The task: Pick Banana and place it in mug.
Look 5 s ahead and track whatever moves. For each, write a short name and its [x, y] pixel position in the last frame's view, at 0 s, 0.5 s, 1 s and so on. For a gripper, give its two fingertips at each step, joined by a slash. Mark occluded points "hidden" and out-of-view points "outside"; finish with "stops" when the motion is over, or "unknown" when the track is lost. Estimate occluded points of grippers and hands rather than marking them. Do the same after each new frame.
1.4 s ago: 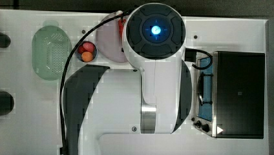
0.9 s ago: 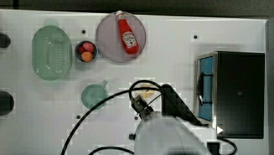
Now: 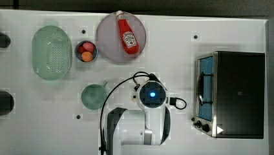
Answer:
peeled yellow banana: [144, 91] hidden hidden hidden hidden [144, 85] [95, 89] [76, 93] [87, 95] [95, 95] [97, 94]
gripper: [153, 109]/[141, 93] [150, 98]/[139, 84] [148, 99]/[139, 87] [146, 97]/[141, 91] [146, 93]/[141, 87] [146, 96]/[140, 89] [105, 102]/[99, 94] [65, 107]/[59, 99] [82, 103]/[78, 96] [89, 108]/[82, 96] [85, 103]/[75, 84]

